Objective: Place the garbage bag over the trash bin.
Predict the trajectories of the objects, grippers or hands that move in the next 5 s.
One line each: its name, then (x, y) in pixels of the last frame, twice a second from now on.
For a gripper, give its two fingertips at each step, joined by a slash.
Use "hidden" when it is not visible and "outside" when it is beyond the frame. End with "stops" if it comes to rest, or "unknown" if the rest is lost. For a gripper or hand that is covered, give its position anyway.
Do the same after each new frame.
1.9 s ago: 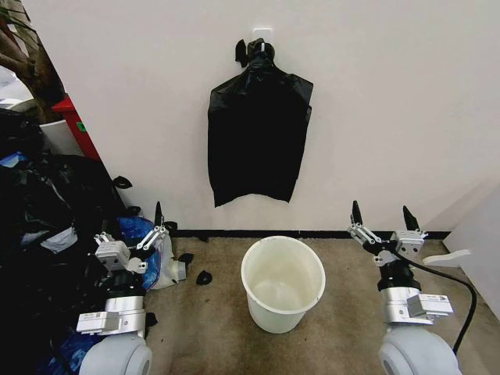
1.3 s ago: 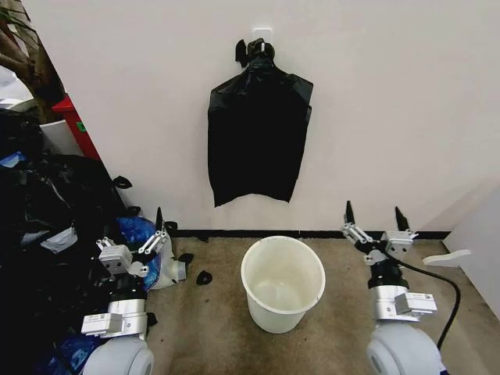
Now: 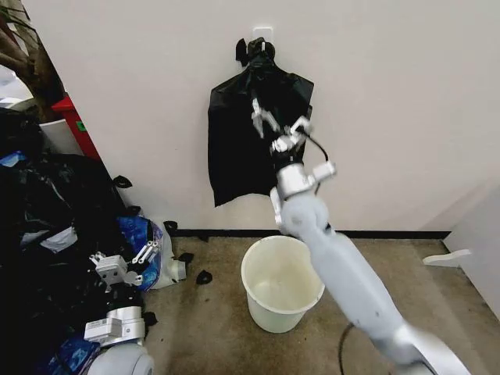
robot's left gripper: (106, 231)/(147, 222) (104, 234)/(145, 224) (102, 238)/(143, 228) (102, 241)/(142, 230) stops
robot's right gripper: (274, 104)/(256, 90) (271, 83)/(261, 59) (263, 79)/(256, 63) (263, 66)/(262, 65) (262, 83)/(262, 83) (255, 104)/(255, 103) (249, 152)/(249, 152) (237, 194)/(237, 194) (235, 208)/(235, 208) (246, 208)/(246, 208) (285, 194)/(274, 202)

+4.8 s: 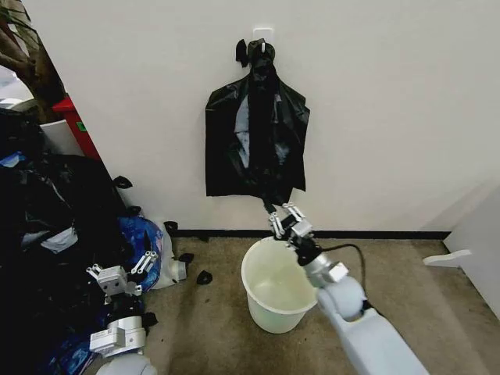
black garbage bag: (265, 134) (269, 131) (273, 129) (273, 128) (276, 126) (281, 124) (282, 123) (280, 123) (277, 124) (273, 126) (268, 128)
robot's left gripper: (102, 243)/(143, 233) (105, 243)/(146, 234) (107, 244)/(148, 235) (106, 242)/(146, 233) (105, 243)/(145, 233) (106, 245)/(147, 236) (106, 246)/(146, 237) (107, 246)/(148, 237) (107, 246)/(147, 237) (105, 243)/(146, 234) (114, 172)/(152, 170)
robot's right gripper: (266, 192)/(262, 195) (307, 198)/(284, 209) (320, 164)/(286, 178) (317, 157)/(284, 168) (317, 155)/(298, 162) (317, 153)/(316, 153) (324, 143)/(313, 147) (339, 134)/(308, 148) (327, 130)/(302, 143) (304, 132)/(298, 135) (291, 147)/(290, 147)

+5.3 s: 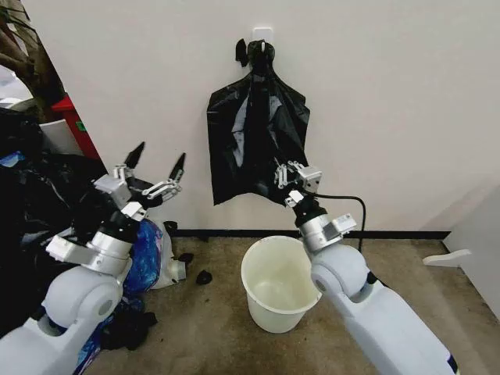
black garbage bag: (264, 129) (261, 129) (258, 129) (257, 131) (255, 141) (268, 181) (284, 229) (283, 243) (278, 248) (276, 253) (278, 258)
robot's left gripper: (146, 145)/(183, 157) (175, 127)/(206, 134) (220, 130)/(239, 135) (231, 134)/(234, 135) (224, 159)/(224, 159) (232, 157)/(232, 157) (243, 188)/(243, 188) (249, 199)/(249, 199) (247, 210)/(247, 210) (248, 216)/(248, 216) (245, 214)/(245, 214)
robot's right gripper: (272, 145)/(272, 145) (250, 136)/(250, 136) (254, 132)/(253, 132) (259, 135)/(259, 135) (268, 157)/(268, 157) (318, 174)/(318, 174) (325, 187)/(325, 187) (319, 194)/(319, 194) (300, 206)/(300, 206) (293, 197)/(293, 197) (296, 218)/(296, 218)

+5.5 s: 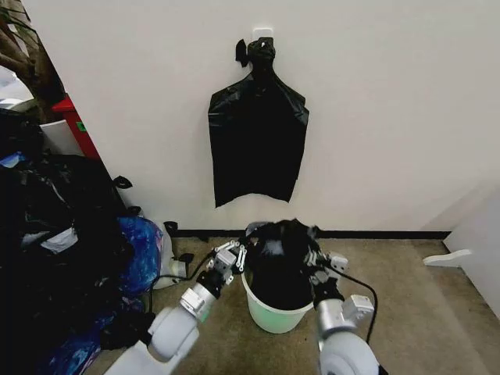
black garbage bag: (280, 262) (281, 276) (281, 289) (281, 300) (278, 299) (272, 301) (275, 304) (280, 306) (278, 306) (274, 304) (270, 303)
robot's left gripper: (251, 231)/(251, 231) (250, 272)/(250, 272) (234, 284)/(235, 284) (238, 291)/(239, 291) (230, 289)/(233, 290) (194, 286)/(214, 292) (201, 277)/(231, 285) (228, 267)/(248, 291) (236, 263)/(251, 289) (233, 258)/(245, 287) (222, 260)/(230, 292)
robot's right gripper: (308, 237)/(308, 237) (322, 298)/(321, 298) (317, 319)/(317, 319) (319, 313)/(319, 313) (320, 313)/(314, 313) (335, 329)/(307, 331) (340, 287)/(302, 291) (337, 257)/(301, 258) (328, 259)/(294, 261) (318, 267)/(285, 269) (317, 269)/(284, 271)

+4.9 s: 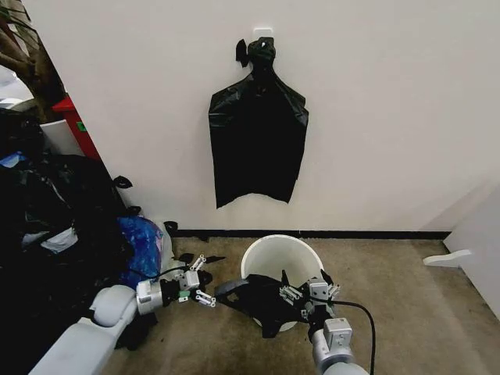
black garbage bag: (270, 303) (271, 304) (272, 304) (273, 305) (273, 305) (264, 291) (262, 268) (271, 265) (270, 264) (274, 264) (279, 265)
white plastic trash bin: (282, 282) (282, 282) (282, 282) (282, 282) (282, 282) (279, 277) (291, 270) (304, 279) stops
robot's left gripper: (223, 260)/(232, 291) (229, 268)/(234, 304) (217, 248)/(223, 282) (180, 212)/(209, 221) (174, 211)/(205, 217) (167, 215)/(199, 218) (162, 221)/(193, 222) (165, 223)/(197, 224) (165, 224)/(198, 226) (162, 229)/(194, 230) (173, 228)/(205, 230)
robot's right gripper: (317, 269)/(284, 271) (316, 270)/(283, 272) (319, 263)/(286, 264) (312, 242)/(284, 248) (307, 238)/(286, 247) (302, 243)/(293, 247) (328, 262)/(326, 262) (344, 274)/(337, 270) (297, 256)/(274, 253) (278, 259)/(269, 259) (286, 256)/(285, 256)

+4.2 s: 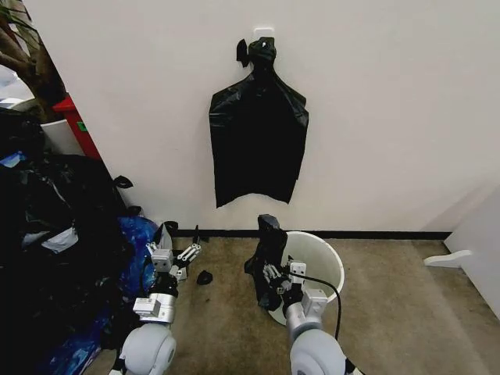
black garbage bag: (270, 264) (276, 264) (281, 265) (282, 265) (278, 265) (278, 264) (281, 263) (276, 255) (270, 251) (265, 250) (266, 254)
white plastic trash bin: (302, 278) (302, 278) (302, 278) (302, 278) (302, 278) (301, 279) (298, 279) (278, 264) (268, 256) (261, 251) (262, 252)
robot's left gripper: (162, 226)/(195, 227) (167, 229)/(199, 230) (194, 228)/(223, 229) (248, 240)/(275, 244) (257, 248)/(284, 254) (256, 252)/(279, 259) (255, 258)/(264, 261) (244, 242)/(245, 242) (232, 229)/(233, 230) (227, 220)/(229, 221) (233, 222)/(234, 223)
robot's right gripper: (286, 256)/(266, 254) (276, 257)/(273, 257) (295, 255)/(295, 255) (305, 254)/(305, 254) (291, 256)/(290, 256) (290, 254)/(290, 254) (295, 253)/(295, 253) (307, 249)/(307, 249) (319, 244)/(319, 244) (311, 250)/(298, 253) (307, 239)/(283, 253)

